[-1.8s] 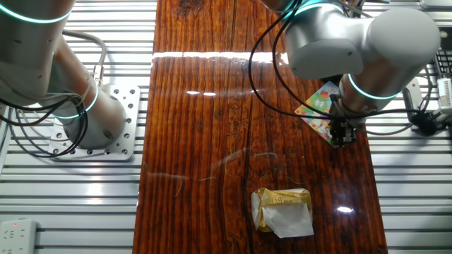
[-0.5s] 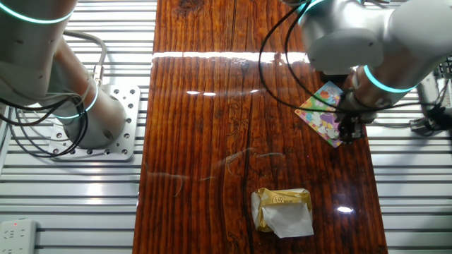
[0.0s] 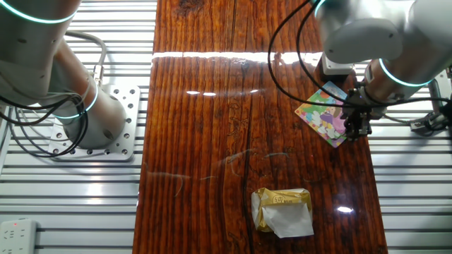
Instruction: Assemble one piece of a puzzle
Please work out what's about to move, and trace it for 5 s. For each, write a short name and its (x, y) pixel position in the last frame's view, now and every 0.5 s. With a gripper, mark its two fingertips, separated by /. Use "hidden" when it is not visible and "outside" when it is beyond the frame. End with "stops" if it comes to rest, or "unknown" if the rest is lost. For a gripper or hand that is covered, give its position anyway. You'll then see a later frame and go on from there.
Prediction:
gripper: (344, 120)/(345, 134) (343, 121)/(344, 132) (343, 123)/(344, 130) (343, 123)/(344, 130) (343, 123)/(344, 130) (343, 125)/(343, 128) (343, 127)/(343, 127) (340, 128)/(340, 128) stops

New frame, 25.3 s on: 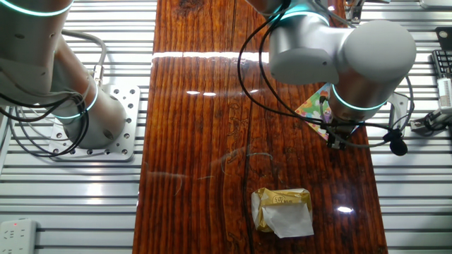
gripper: (333, 137)/(333, 137) (334, 136)/(334, 136) (334, 136)/(334, 136) (334, 134)/(334, 134) (334, 134)/(334, 134) (334, 133)/(334, 133) (332, 134)/(332, 134) (336, 133)/(336, 133) (336, 131)/(336, 131) stops

